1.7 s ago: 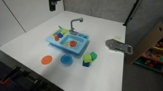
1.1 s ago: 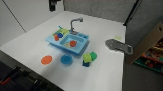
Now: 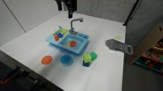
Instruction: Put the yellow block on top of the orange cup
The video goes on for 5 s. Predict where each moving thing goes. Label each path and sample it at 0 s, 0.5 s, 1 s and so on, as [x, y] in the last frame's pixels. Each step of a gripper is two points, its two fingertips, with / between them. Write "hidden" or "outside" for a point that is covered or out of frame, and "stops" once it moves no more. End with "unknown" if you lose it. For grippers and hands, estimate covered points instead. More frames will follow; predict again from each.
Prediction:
gripper: [70, 18]/[61, 11] [80, 34]/[72, 28] [86, 47]/[79, 40] [88, 47]/[82, 40] [90, 46]/[83, 40] [92, 49]/[86, 43] [92, 56]/[86, 49] [92, 59]/[86, 51] [92, 59]/[86, 52] [91, 61]/[85, 54] [89, 60]/[86, 56]

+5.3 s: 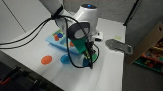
yellow-green block: [87, 55] [83, 50] [79, 45] [74, 40] [66, 34] [61, 32] [58, 32] [55, 32] stops
gripper: [90, 56]/[86, 52] [84, 46]/[80, 42] [80, 43]/[77, 40] [78, 42]/[74, 38] [70, 34]/[66, 32] [60, 32]/[56, 30] [56, 32]/[51, 30] [56, 32]/[51, 31] [58, 33]/[53, 32] stops

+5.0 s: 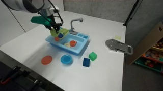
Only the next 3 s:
gripper: [57, 33]/[53, 32] [58, 33]/[53, 32] [59, 32]/[51, 31] [58, 29]/[50, 27] [60, 24]/[50, 21] [61, 17]/[50, 14] [61, 1]/outside

